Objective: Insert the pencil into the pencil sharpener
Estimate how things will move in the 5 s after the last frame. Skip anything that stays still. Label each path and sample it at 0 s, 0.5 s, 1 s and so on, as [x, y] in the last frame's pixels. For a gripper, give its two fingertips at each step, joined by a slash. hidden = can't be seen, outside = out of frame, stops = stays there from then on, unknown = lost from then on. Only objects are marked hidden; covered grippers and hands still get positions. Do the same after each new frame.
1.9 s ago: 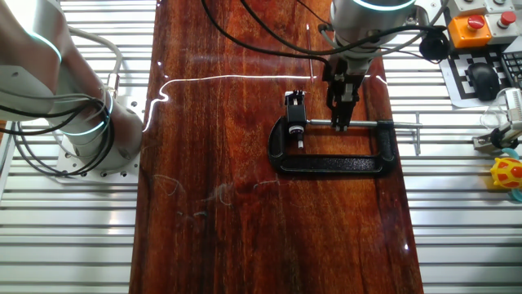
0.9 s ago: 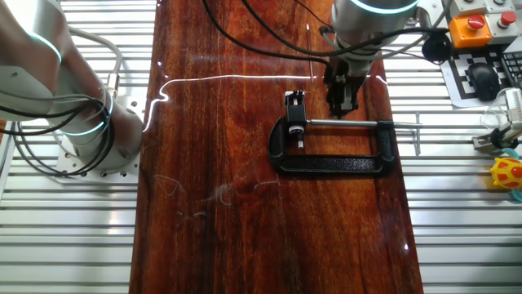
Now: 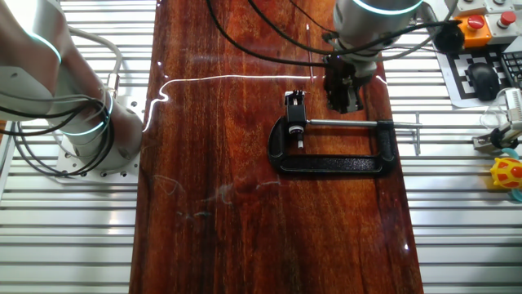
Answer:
gripper: [332, 108]/[332, 108] [332, 108]/[332, 108] [336, 90]/[336, 90] [337, 62]/[337, 62] [336, 60]/[336, 60] [335, 56]/[338, 58] [317, 46]/[332, 53] [316, 47]/[331, 53] [310, 42]/[330, 49] [301, 37]/[322, 43] [300, 38]/[322, 42]

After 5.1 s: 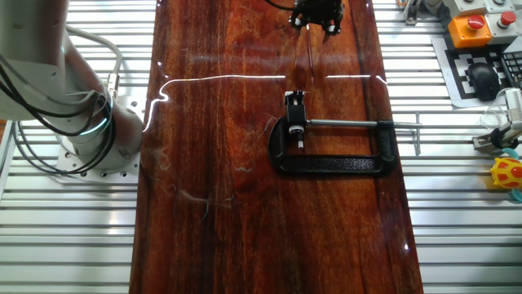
gripper: [300, 38]/[322, 42] [297, 44]/[320, 46] [297, 43]/[320, 46] [297, 41]/[319, 44] [298, 42]/[319, 44] [298, 44]/[320, 46] [296, 45]/[317, 47] [298, 47]/[312, 48] stops

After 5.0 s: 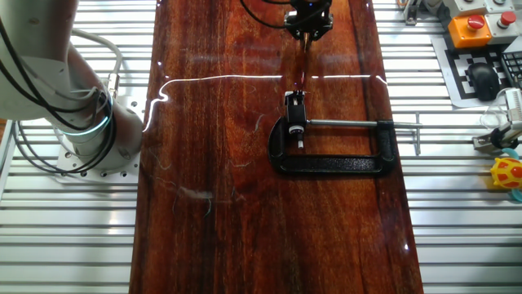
red pencil: [305, 56] [305, 55] [304, 52] [303, 49] [303, 49] [303, 49] [302, 48] [298, 49] [293, 52] stops
gripper: [302, 47]/[308, 47] [305, 47]/[307, 47] [303, 43]/[305, 43] [302, 39]/[304, 40] [302, 40]/[304, 40] [303, 40]/[305, 40] [302, 40]/[304, 40] [295, 37]/[297, 37] [290, 44]/[293, 44] stops

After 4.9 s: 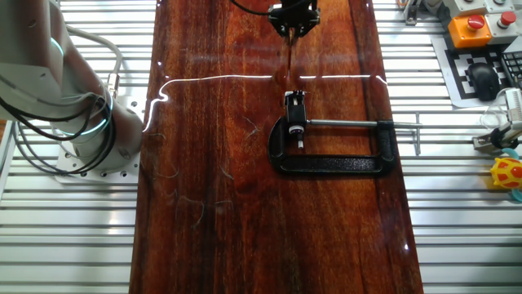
red pencil: [290, 53] [291, 53] [292, 56] [294, 62] [294, 63] [293, 65] [290, 65] [290, 66] [290, 69] [289, 71] [289, 74]
gripper: [289, 44]/[291, 44] [290, 44]/[292, 44] [290, 47]/[292, 47] [291, 51]/[293, 51] [290, 52]/[292, 52] [289, 54]/[291, 54] [286, 55]/[288, 55] [286, 56]/[288, 55] [285, 59]/[288, 59] [285, 62]/[287, 62] [284, 65]/[286, 65]

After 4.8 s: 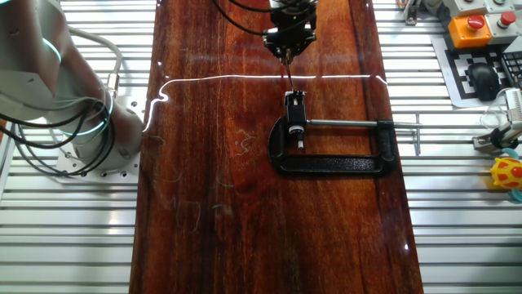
red pencil: [289, 73] [289, 75] [289, 77] [289, 79] [289, 80] [289, 81] [289, 84] stops
gripper: [285, 64]/[287, 64] [284, 67]/[286, 67] [284, 70]/[286, 70] [285, 72]/[287, 72] [285, 74]/[287, 74] [286, 76]/[288, 75] [286, 79]/[288, 79] [286, 80]/[288, 80] stops

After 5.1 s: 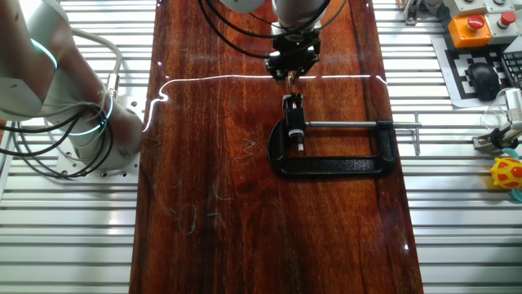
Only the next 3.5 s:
gripper: [285, 84]/[290, 83] [280, 80]/[297, 77] [278, 67]/[302, 66] [283, 65]/[296, 68] [291, 69]/[291, 69] [307, 92]/[307, 92] [311, 96]/[311, 96] [309, 110]/[309, 110]

